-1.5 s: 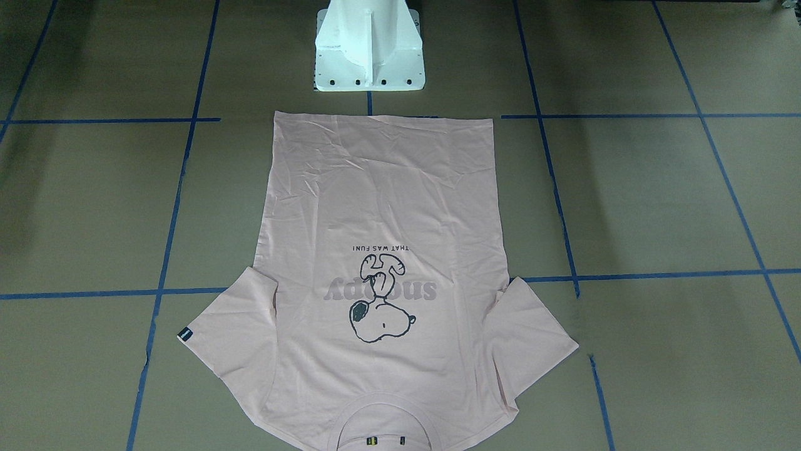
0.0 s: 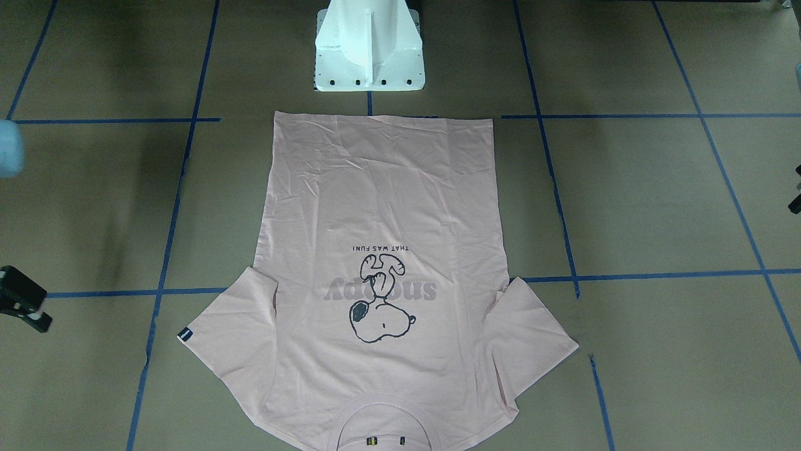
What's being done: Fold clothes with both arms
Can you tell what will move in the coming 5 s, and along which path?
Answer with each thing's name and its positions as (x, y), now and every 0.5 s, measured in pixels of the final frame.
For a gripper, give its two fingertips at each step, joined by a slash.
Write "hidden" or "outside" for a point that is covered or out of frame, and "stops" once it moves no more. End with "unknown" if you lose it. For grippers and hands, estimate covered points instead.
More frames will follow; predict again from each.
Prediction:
robot's left gripper: outside/(793, 212) outside/(785, 213) outside/(784, 212) outside/(784, 212) outside/(784, 212) outside/(784, 212) outside/(784, 212) outside/(784, 212) outside/(784, 212) outside/(783, 213) outside/(746, 233)
robot's right gripper: (41, 324)/outside (162, 337)/(120, 341) (201, 339)/(164, 342) (203, 339)/(171, 341) (201, 339)/(171, 341) (198, 341)/(178, 342) (200, 344)/(199, 344) (263, 339)/(262, 339) (297, 336)/(296, 336) (320, 335)/(305, 334) (323, 334)/(271, 337)

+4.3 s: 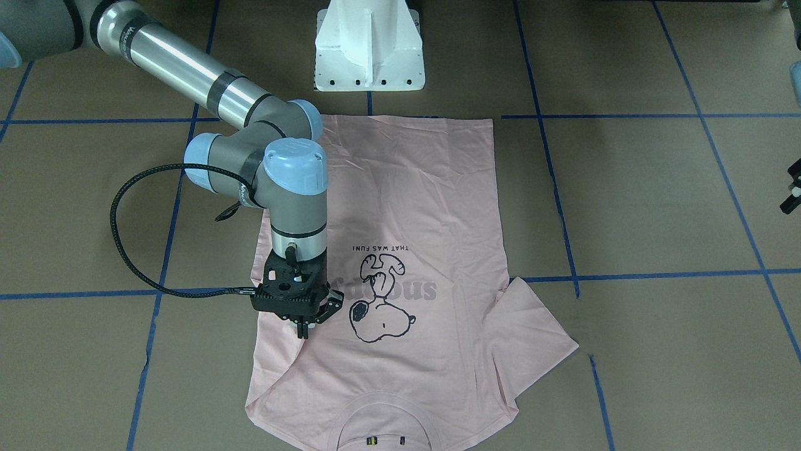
robot's left gripper: outside/(784, 213) outside/(773, 218) (740, 274)/(688, 256) (643, 309)/(607, 303) (595, 333)/(565, 333) (587, 345)/(558, 345) (574, 346)/(558, 346) (557, 344)/(556, 344) (522, 327)/(521, 327) (478, 327)/(478, 327) (470, 308)/(439, 312)
robot's right gripper: (306, 336)/(303, 336) (333, 334)/(302, 333) (262, 333)/(202, 344) (156, 317)/(92, 337) (149, 316)/(85, 336) (147, 317)/(83, 336) (147, 317)/(83, 336) (146, 317)/(82, 336) (146, 317)/(82, 335) (149, 316)/(85, 334) (177, 303)/(116, 319)

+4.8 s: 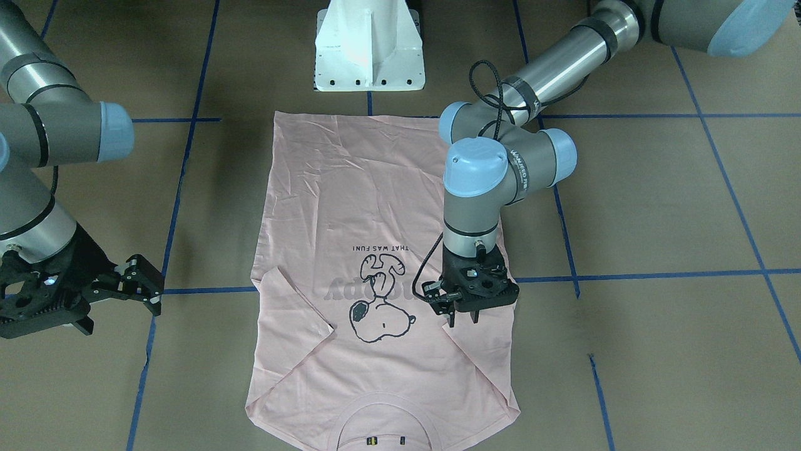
robot's left gripper: (470, 320)/(454, 322) (479, 266)/(431, 266) (475, 196)/(431, 189) (487, 144)/(448, 139) (498, 130)/(469, 130) (499, 128)/(474, 128) (494, 128)/(477, 128) (493, 127)/(476, 127) (484, 125)/(482, 125) stops
robot's right gripper: (158, 312)/(95, 330) (236, 270)/(182, 280) (290, 175)/(245, 178) (317, 124)/(277, 123) (321, 117)/(282, 117) (321, 117)/(282, 117) (321, 117)/(281, 117) (321, 117)/(281, 117) (320, 117)/(281, 117) (319, 116)/(284, 115) (296, 119)/(274, 118)

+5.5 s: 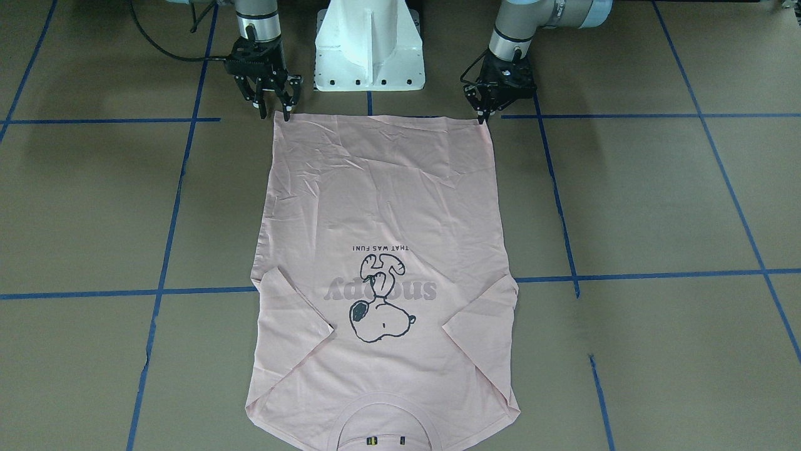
pink Snoopy T-shirt: (384, 291) (384, 291) (384, 291) (384, 289) (385, 245) (385, 198) (391, 211) (399, 244) (403, 252) stops
robot's left gripper: (481, 123)/(481, 123) (481, 123)/(480, 123) (481, 123)/(481, 123) (479, 118)/(478, 118) (481, 37)/(480, 37) (486, 7)/(485, 7) (502, 103)/(501, 103) (529, 197)/(528, 197) (539, 270)/(538, 270) (542, 287)/(541, 287) (540, 287)/(539, 287)
robot's right gripper: (288, 121)/(266, 119) (286, 121)/(268, 119) (281, 120)/(278, 120) (280, 117)/(280, 117) (256, 63)/(255, 63) (240, 29)/(239, 29) (255, 119)/(254, 119) (265, 231)/(264, 231) (282, 293)/(281, 293) (276, 309)/(276, 309) (269, 318)/(268, 318)

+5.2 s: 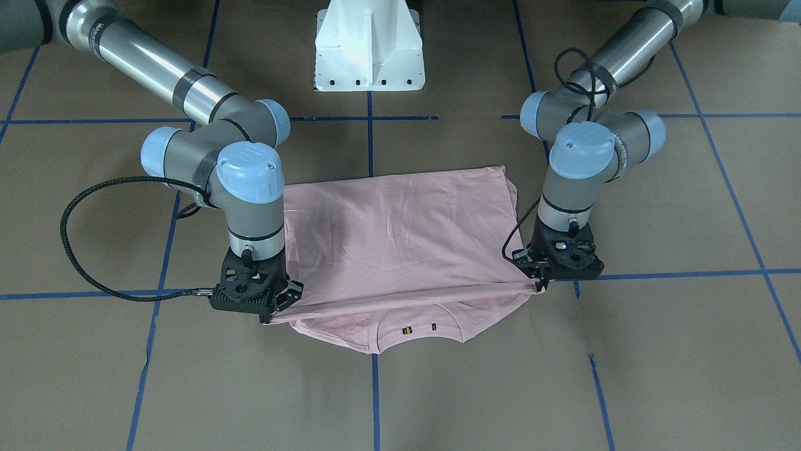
pink Snoopy T-shirt: (403, 254) (402, 254) (402, 254) (402, 254) (402, 254) (402, 254) (402, 254) (409, 253) (430, 266) (464, 293) (491, 309)
robot's left gripper: (540, 287)/(539, 287) (540, 287)/(539, 287) (557, 274)/(525, 272) (560, 218)/(517, 214) (519, 177)/(490, 176) (508, 172)/(486, 171) (504, 174)/(492, 173) (506, 174)/(506, 174) (551, 207)/(551, 207) (602, 305)/(601, 305) (647, 364)/(647, 364)
robot's right gripper: (267, 320)/(267, 320) (266, 321)/(266, 321) (285, 318)/(252, 317) (272, 290)/(219, 295) (268, 285)/(214, 290) (266, 285)/(213, 291) (264, 285)/(211, 291) stops

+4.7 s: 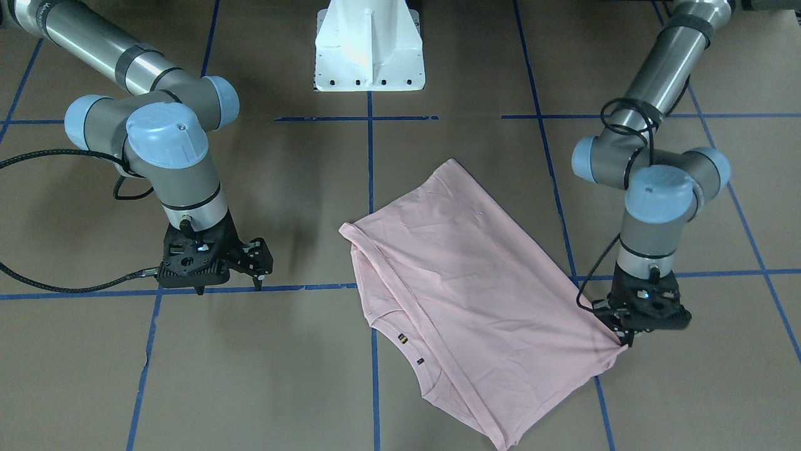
pink Snoopy T-shirt: (477, 303) (500, 312) (502, 313) (502, 313) (502, 313) (502, 313) (500, 313) (498, 313) (471, 299) (438, 283) (416, 272)
robot's left gripper: (624, 341)/(623, 341) (654, 366)/(652, 366) (674, 364)/(629, 355) (673, 362)/(620, 351) (672, 361)/(618, 351) (673, 361)/(619, 351) (673, 360)/(620, 350) (673, 360)/(619, 350) (674, 357)/(620, 346) stops
robot's right gripper: (258, 287)/(206, 291) (268, 286)/(217, 289) (358, 298)/(320, 292) (402, 298)/(373, 293) (404, 294)/(379, 290) (399, 292)/(381, 289) (398, 291)/(382, 288) (392, 291)/(386, 290) (389, 289)/(388, 289) (349, 253)/(348, 253) (312, 195)/(311, 195)

